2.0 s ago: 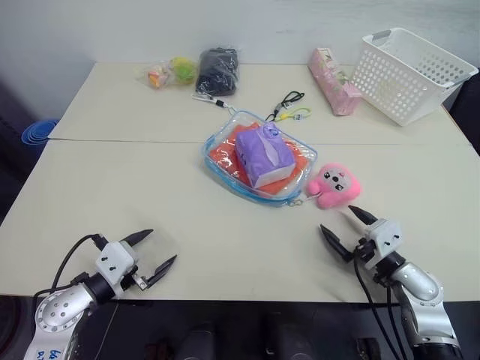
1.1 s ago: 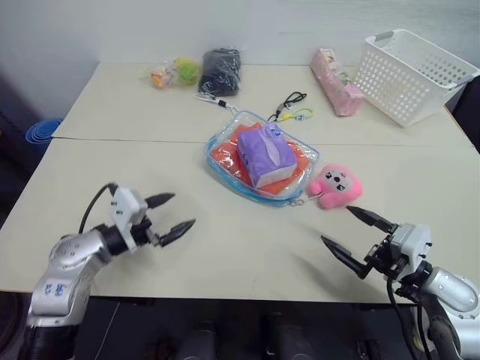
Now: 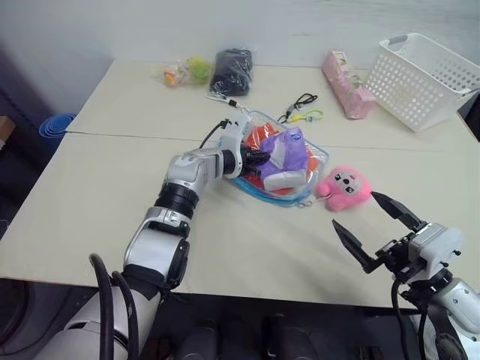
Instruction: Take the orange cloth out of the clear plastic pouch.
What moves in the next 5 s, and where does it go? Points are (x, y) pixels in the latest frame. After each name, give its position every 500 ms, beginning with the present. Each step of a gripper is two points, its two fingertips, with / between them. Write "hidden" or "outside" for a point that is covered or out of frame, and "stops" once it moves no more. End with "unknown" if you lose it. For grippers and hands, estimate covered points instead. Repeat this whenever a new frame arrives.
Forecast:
purple tissue pack: (283, 158) (156, 127) (89, 180) (89, 182) (78, 183) (84, 181) (88, 181) (91, 181) (90, 181) (87, 182) (83, 185)
clear plastic pouch with blue trim: (271, 159) (256, 156) (271, 158) (269, 158) (265, 157) (268, 157) (266, 167) (266, 182) (266, 182) (263, 182) (251, 184)
orange cloth: (270, 158) (254, 155) (269, 157) (267, 157) (263, 155) (267, 155) (264, 165) (262, 181) (262, 181) (260, 180) (250, 182)
pink plush keychain: (344, 187) (329, 183) (343, 187) (342, 187) (338, 184) (341, 185) (342, 186) (343, 187) (342, 187) (341, 186) (349, 180)
left gripper: (269, 154)/(271, 157) (140, 127)/(143, 147) (77, 181)/(78, 184) (93, 88)/(116, 109) (225, 145)/(223, 175) (233, 154)/(231, 166) (226, 178)/(226, 181) (225, 210)/(226, 213) (228, 209)/(232, 221) (219, 196)/(227, 229) (218, 205)/(223, 241)
right gripper: (371, 191)/(332, 219) (340, 181)/(307, 214) (288, 208)/(273, 250) (322, 215)/(301, 252) (353, 227)/(325, 259) (359, 226)/(328, 256) (362, 227)/(332, 258) (372, 224)/(344, 254) (370, 205)/(345, 229) (354, 177)/(329, 191) (363, 175)/(349, 185)

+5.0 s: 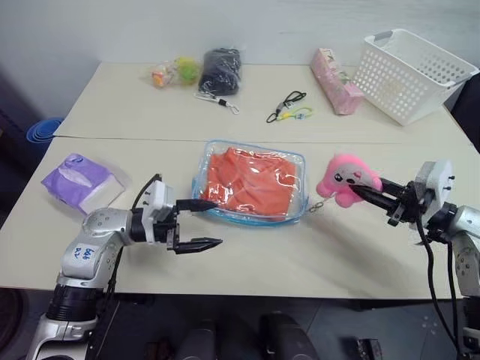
clear plastic pouch with blue trim: (251, 184) (250, 185) (248, 186) (244, 185) (246, 183) (252, 184) (273, 188) (278, 191) (281, 193) (286, 194) (290, 195)
orange cloth: (250, 182) (250, 184) (248, 184) (243, 183) (246, 182) (253, 183) (271, 187) (277, 190) (280, 192) (284, 193) (289, 195)
pink plush keychain: (349, 180) (275, 236) (268, 240) (262, 241) (267, 240) (253, 233) (182, 195) (173, 191) (181, 197) (184, 199) (187, 200)
left gripper: (218, 205)/(223, 241) (213, 214)/(218, 248) (209, 216)/(213, 252) (215, 217)/(219, 255) (249, 219)/(251, 253) (255, 232)/(254, 237) (184, 194)/(184, 197) (171, 177)/(181, 196) (220, 185)/(215, 219) (242, 193)/(236, 219) (249, 196)/(249, 206)
right gripper: (363, 175)/(349, 185) (287, 223)/(283, 243) (312, 206)/(311, 241) (298, 199)/(300, 230) (289, 209)/(292, 213) (297, 210)/(300, 213) (316, 217)/(320, 221) (327, 220)/(327, 235) (351, 227)/(340, 265) (355, 242)/(337, 283) (348, 250)/(329, 292)

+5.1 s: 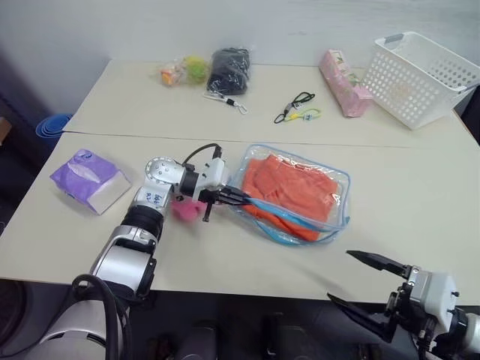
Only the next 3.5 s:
clear plastic pouch with blue trim: (290, 195) (302, 191) (302, 191) (300, 189) (299, 186) (295, 184) (290, 188) (285, 191)
orange cloth: (289, 195) (297, 189) (295, 188) (293, 187) (301, 205) (331, 230) (380, 225) (419, 220)
pink plush keychain: (187, 200) (198, 197) (200, 197) (201, 198) (201, 198) (199, 196) (200, 194) (201, 192)
left gripper: (251, 196)/(251, 202) (272, 195)/(272, 199) (275, 200)/(275, 204) (276, 199)/(276, 203) (277, 192)/(277, 196) (272, 189)/(272, 193) (264, 198)/(265, 204) (253, 202)/(257, 217)
right gripper: (346, 251)/(327, 293) (308, 214)/(285, 241) (300, 201)/(282, 216) (291, 198)/(282, 209) (302, 214)/(297, 221) (333, 234)/(328, 244) (389, 234)/(383, 248) (444, 230)/(429, 253)

